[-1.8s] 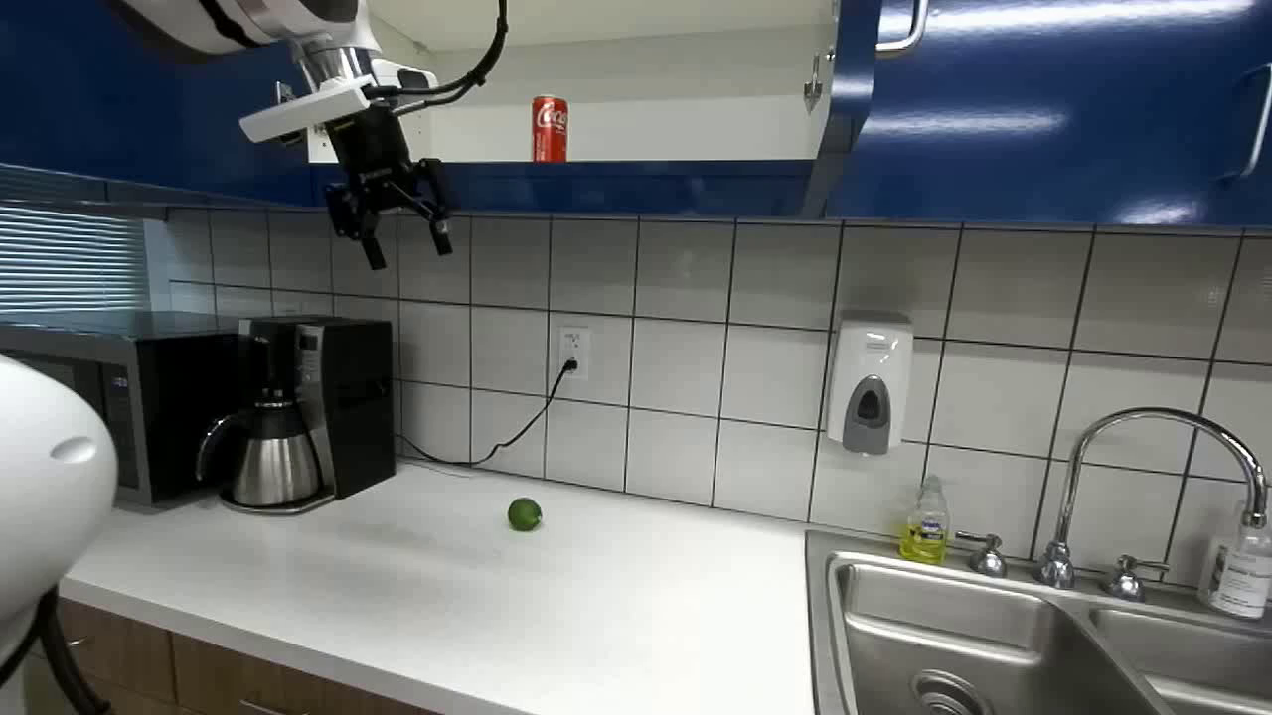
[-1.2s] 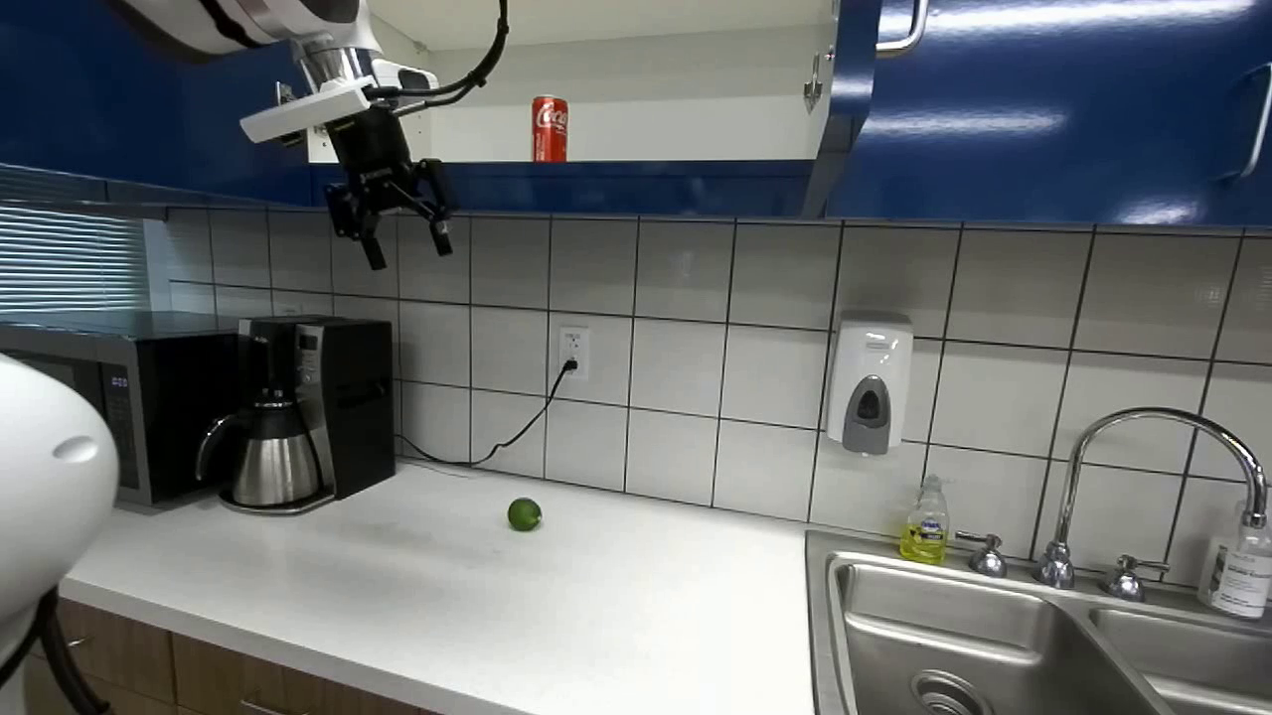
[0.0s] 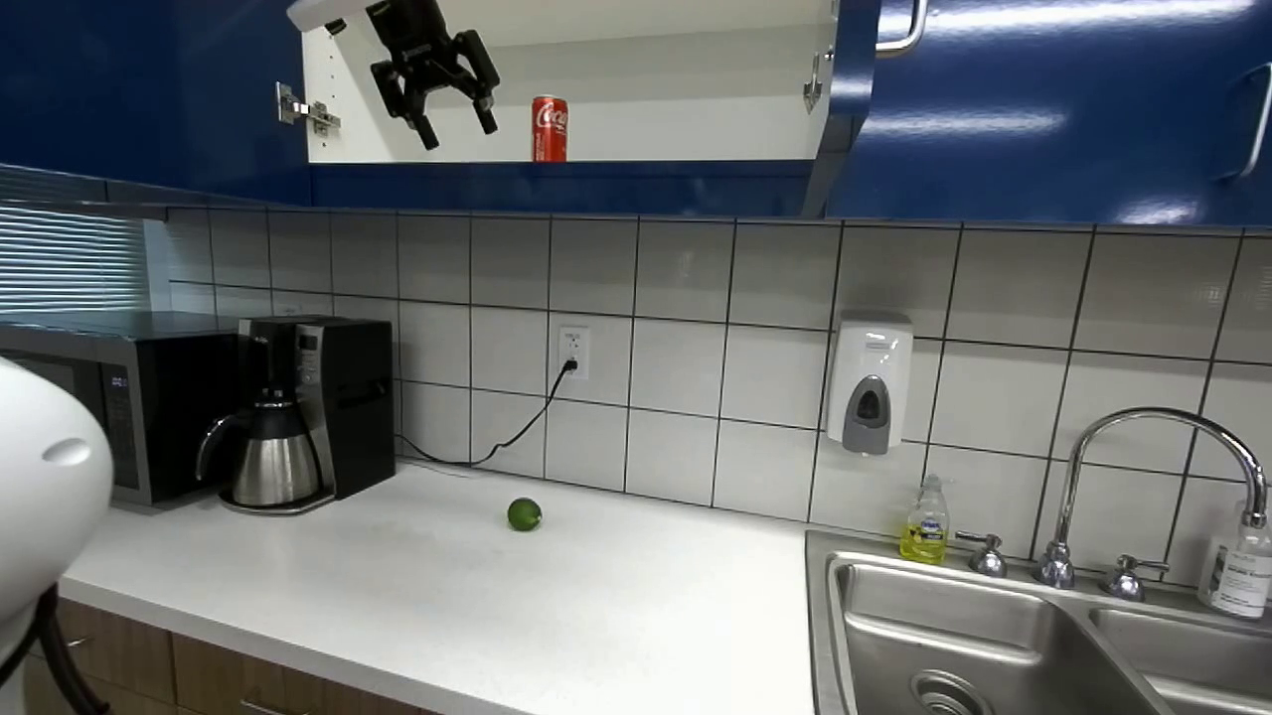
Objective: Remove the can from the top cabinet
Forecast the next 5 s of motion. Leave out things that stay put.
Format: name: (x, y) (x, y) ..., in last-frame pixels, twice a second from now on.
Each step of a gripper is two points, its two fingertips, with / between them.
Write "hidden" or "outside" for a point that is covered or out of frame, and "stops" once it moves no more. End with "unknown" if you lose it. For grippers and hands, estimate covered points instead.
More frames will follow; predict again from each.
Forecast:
red Coca-Cola can: (551, 131) (551, 131) (551, 131) (551, 131) (551, 131) (551, 131) (546, 131) (541, 131) (533, 118) (513, 95) (480, 89)
gripper: (492, 131)/(436, 148) (522, 104)/(470, 123) (541, 108)/(493, 125) (560, 122)/(514, 137) (565, 129)/(520, 143) (566, 133)/(523, 146) (563, 140)/(529, 149) (560, 142)/(532, 150) (552, 132)/(523, 139) (535, 92)/(505, 101) (504, 83)/(471, 94)

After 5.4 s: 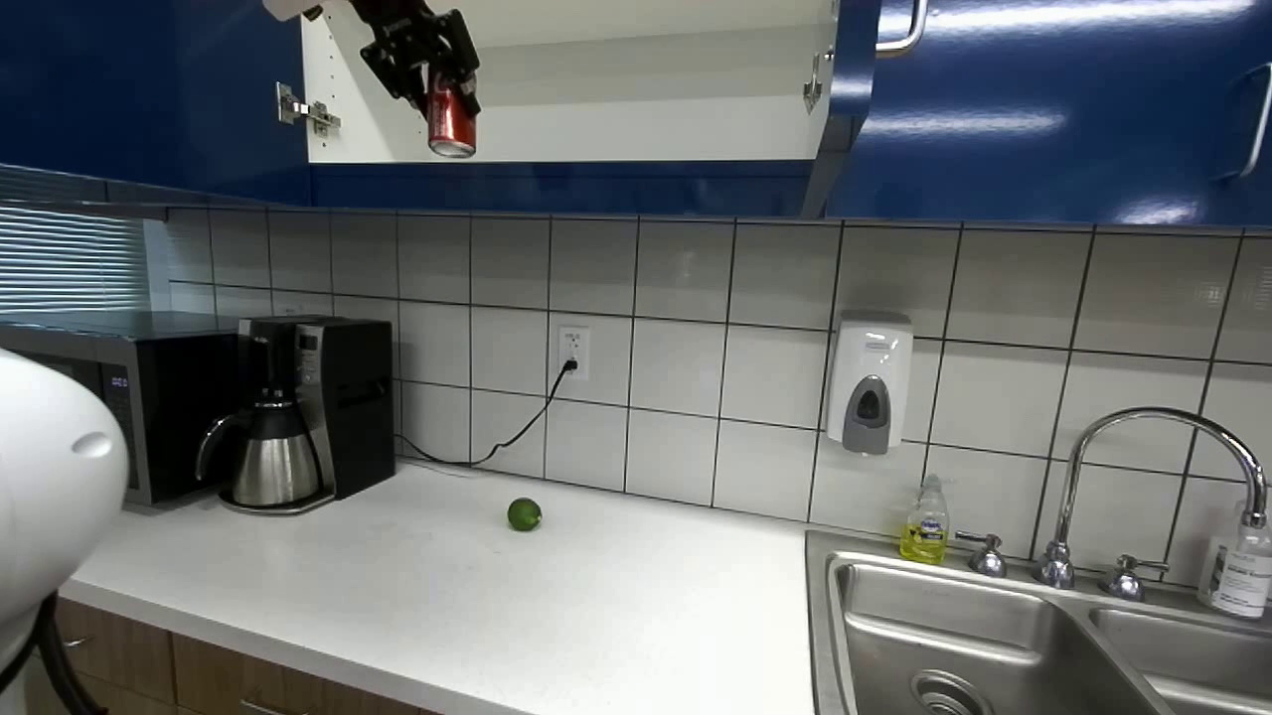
red Coca-Cola can: (449, 113) (469, 222) (489, 332) (499, 399) (500, 434) (500, 460) (502, 487) (507, 509) (511, 516) (514, 523) (516, 529)
gripper: (475, 115)/(440, 126) (481, 226)/(446, 234) (514, 346)/(479, 349) (519, 409)/(485, 411) (517, 438)/(484, 440) (517, 465)/(485, 466) (520, 493)/(489, 493) (523, 515)/(492, 515) (526, 528)/(496, 527) stops

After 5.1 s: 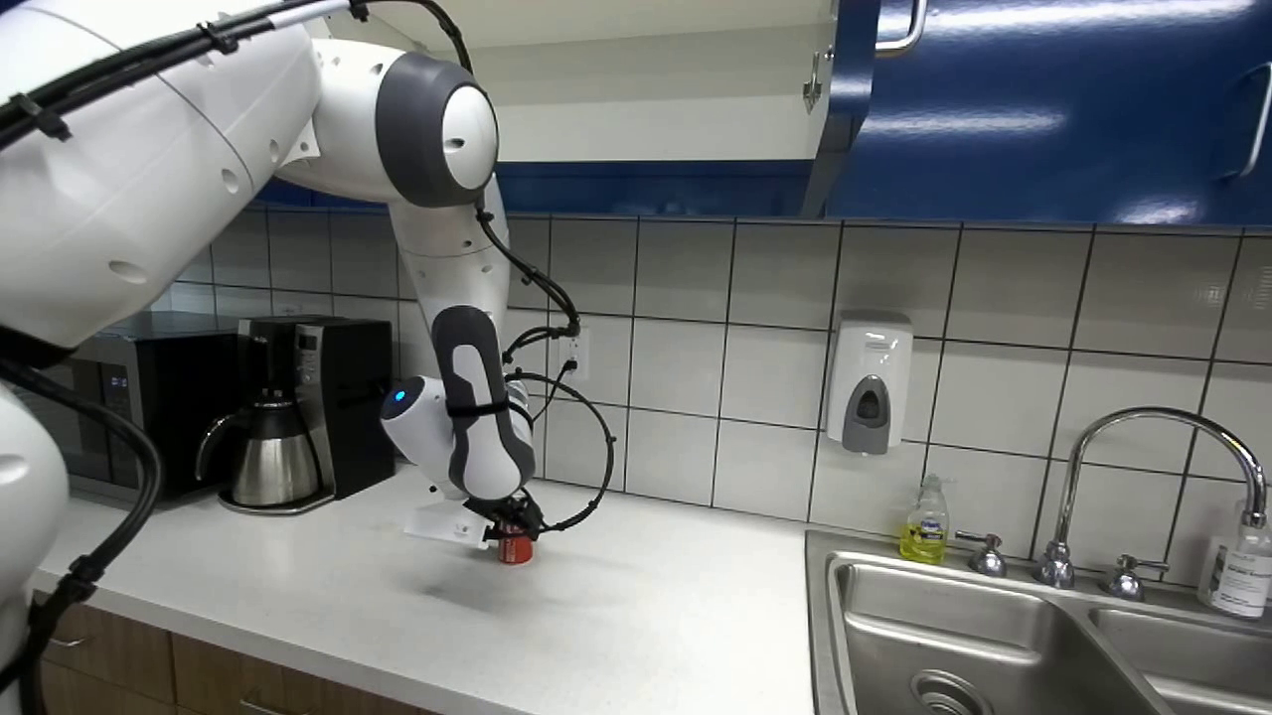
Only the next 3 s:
gripper: (532, 535)/(497, 533) (536, 522)/(493, 518) (533, 477)/(489, 474) (512, 461)/(465, 459) (462, 435)/(410, 432) (449, 346)/(392, 350) (449, 334)/(391, 339)

